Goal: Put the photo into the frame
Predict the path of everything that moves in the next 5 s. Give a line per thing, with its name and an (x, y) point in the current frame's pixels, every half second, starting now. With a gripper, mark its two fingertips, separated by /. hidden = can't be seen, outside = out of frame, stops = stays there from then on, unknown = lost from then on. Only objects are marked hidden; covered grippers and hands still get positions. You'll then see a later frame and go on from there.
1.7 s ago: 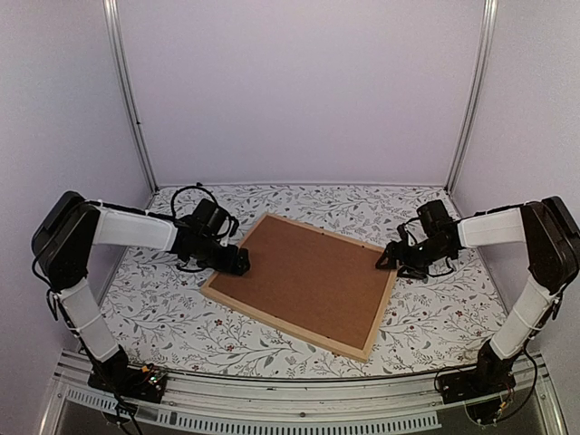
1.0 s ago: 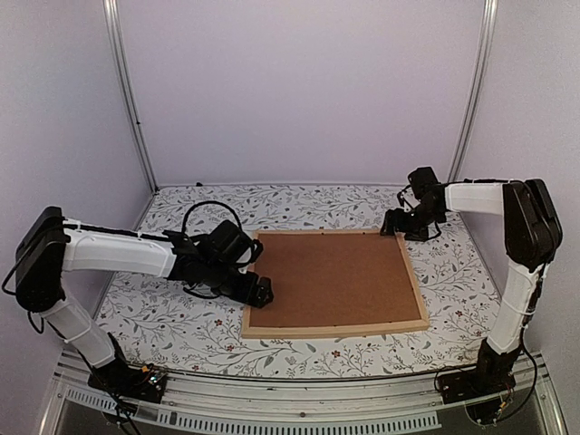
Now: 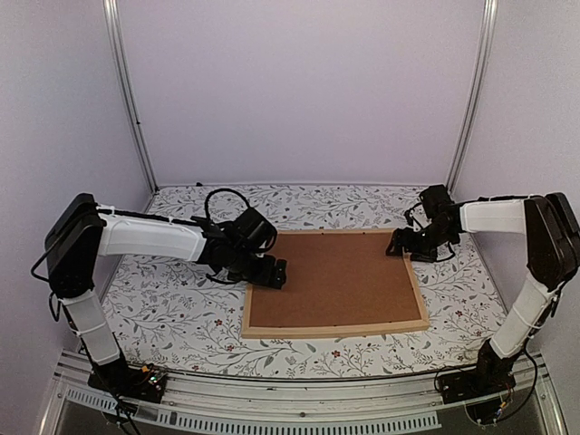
brown backing board: (331, 279) (331, 279) (331, 279) (331, 280) (331, 278) (334, 273) (338, 264) (342, 255) (343, 242) (341, 240) (337, 246)
robot's left gripper: (252, 275)/(284, 280) (254, 282)/(285, 284) (256, 282)/(285, 283) (255, 282)/(282, 279) (255, 278)/(279, 269) (261, 268)/(280, 255) (266, 251)/(283, 237) (273, 232)/(288, 220) (283, 206)/(294, 195) (281, 203)/(302, 193) (272, 213)/(298, 203)
robot's right gripper: (386, 254)/(410, 259) (389, 261)/(412, 266) (387, 267)/(409, 273) (386, 266)/(408, 273) (386, 266)/(408, 273) (389, 266)/(412, 272) (391, 265)/(414, 271) (394, 263)/(417, 272) (392, 261)/(414, 271) stops

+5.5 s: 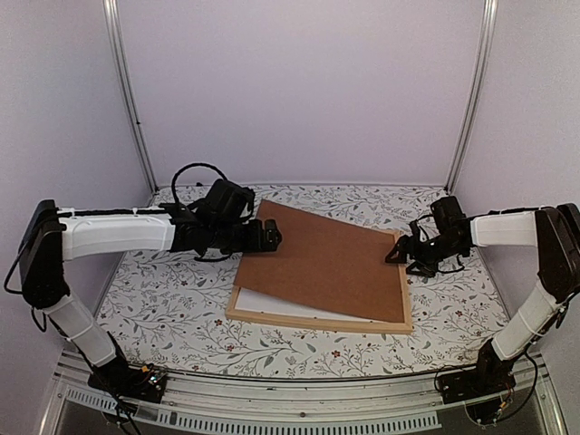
wooden picture frame: (323, 276) (320, 276) (320, 276) (320, 276) (320, 276) (321, 276) (323, 276) (323, 276) (325, 279) (328, 282) (339, 290)
brown backing board: (324, 261) (321, 274) (321, 274) (320, 272) (320, 272) (321, 274) (323, 275) (323, 275) (325, 276) (328, 279) (339, 288)
robot's left gripper: (248, 242)/(282, 238) (237, 261)/(271, 261) (241, 256)/(273, 258) (248, 253)/(279, 255) (251, 252)/(280, 253) (251, 254)/(280, 254) (248, 252)/(278, 252) (253, 240)/(282, 241) (254, 241)/(282, 242) (256, 256)/(281, 257) (250, 250)/(283, 254)
robot's right gripper: (385, 261)/(405, 272) (380, 258)/(399, 269) (381, 258)/(399, 268) (379, 258)/(397, 268) (374, 254)/(392, 263) (385, 240)/(407, 248) (381, 238)/(403, 244) (381, 242)/(403, 248) (379, 246)/(401, 252) (379, 244)/(400, 251) (379, 218)/(402, 223)

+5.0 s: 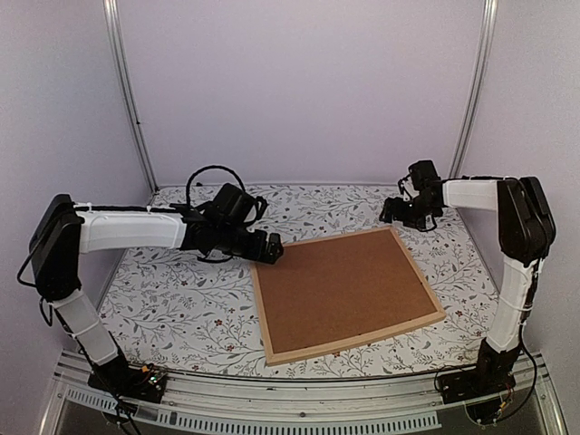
robot's left gripper: (250, 247)/(282, 251) (255, 239)/(284, 249) (260, 249)/(287, 259) (263, 251)/(288, 261) (268, 256)/(287, 268) (271, 259)/(288, 273) (274, 263)/(290, 279) (266, 240)/(292, 257) (244, 285)/(276, 287) (249, 305)/(282, 302) (254, 305)/(286, 300)
robot's right gripper: (380, 219)/(403, 224) (396, 247)/(420, 252) (399, 262)/(424, 268) (397, 269)/(420, 276) (391, 262)/(411, 271) (387, 255)/(405, 264) stops

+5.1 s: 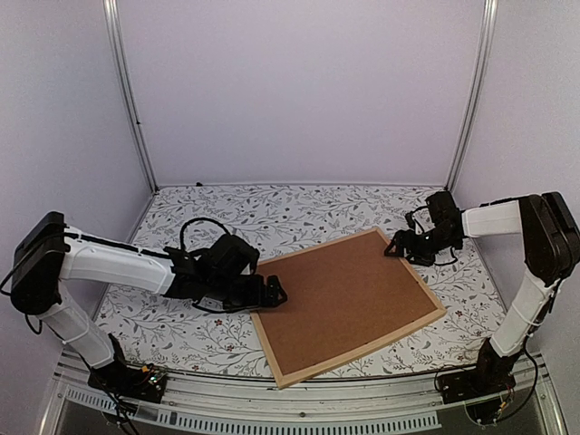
wooden picture frame: (336, 300) (330, 296) (323, 293) (324, 292) (326, 291) (327, 290) (324, 289) (318, 290) (312, 291) stops
brown backing board: (336, 297) (329, 291) (321, 287) (324, 283) (327, 272) (330, 263) (328, 263) (321, 268) (314, 271) (311, 265) (306, 262)
robot's left gripper: (254, 305)/(286, 298) (252, 286)/(279, 274) (246, 267)/(271, 257) (248, 265)/(266, 256) (256, 242)/(268, 233) (263, 223)/(270, 216) (261, 220)/(272, 210) (255, 229)/(271, 215) (263, 258)/(277, 241) (257, 251)/(268, 243) (254, 246)/(264, 237)
robot's right gripper: (384, 254)/(404, 261) (388, 259)/(408, 267) (383, 268)/(403, 278) (384, 268)/(404, 278) (387, 269)/(408, 278) (387, 269)/(408, 278) (384, 269)/(405, 280) (383, 269)/(404, 281) (378, 268)/(397, 280) (376, 254)/(394, 265) (385, 246)/(403, 256)

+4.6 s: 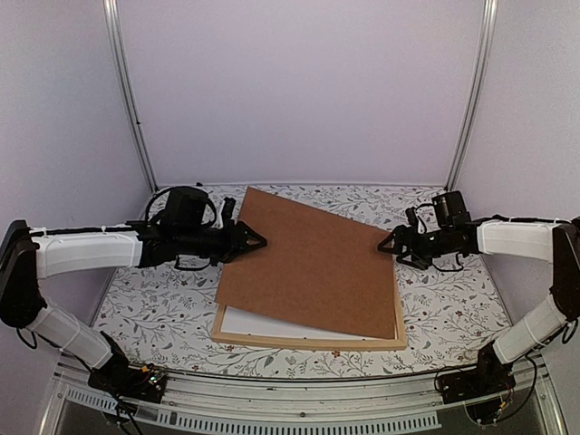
brown backing board: (311, 264) (304, 261) (298, 258) (303, 247) (307, 238) (317, 239) (329, 239) (332, 245) (328, 256) (324, 268) (320, 274)
robot's left gripper: (256, 251)/(267, 243) (252, 244)/(261, 235) (244, 241)/(248, 229) (244, 228)/(245, 215) (243, 226)/(243, 212) (239, 244)/(240, 231) (231, 252)/(237, 236) (213, 244)/(230, 227) (203, 250)/(226, 237) (203, 253)/(227, 241) (205, 257)/(231, 245)
robot's right gripper: (379, 248)/(397, 260) (386, 245)/(404, 255) (384, 241)/(398, 251) (384, 240)/(397, 251) (382, 233)/(387, 241) (386, 231)/(386, 231) (398, 223)/(398, 223) (403, 221)/(403, 222) (398, 244)/(398, 244) (391, 249)/(391, 250) (386, 253)/(386, 253)

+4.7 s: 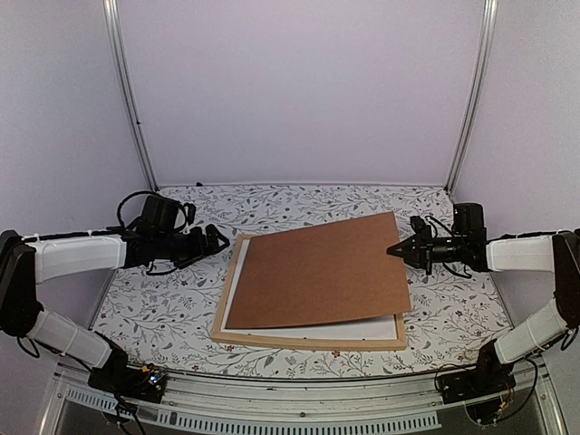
brown backing board: (322, 273) (319, 275) (317, 276) (317, 276) (315, 277) (312, 280) (312, 282) (312, 285) stops
robot's left gripper: (204, 255)/(228, 242) (206, 258)/(232, 246) (210, 261)/(236, 250) (213, 264)/(239, 253) (218, 268)/(245, 258) (223, 273)/(250, 264) (223, 273)/(250, 264) (221, 273)/(248, 264) (216, 276)/(245, 268) (213, 272)/(243, 266) (210, 271)/(240, 266)
robot's right gripper: (388, 252)/(388, 252) (385, 255)/(385, 255) (383, 257)/(383, 257) (382, 259)/(382, 259) (381, 260)/(381, 260) (378, 262)/(379, 265) (375, 261)/(382, 271) (371, 265)/(383, 275) (374, 269)/(389, 277) (378, 265)/(394, 272) (383, 255)/(398, 259)

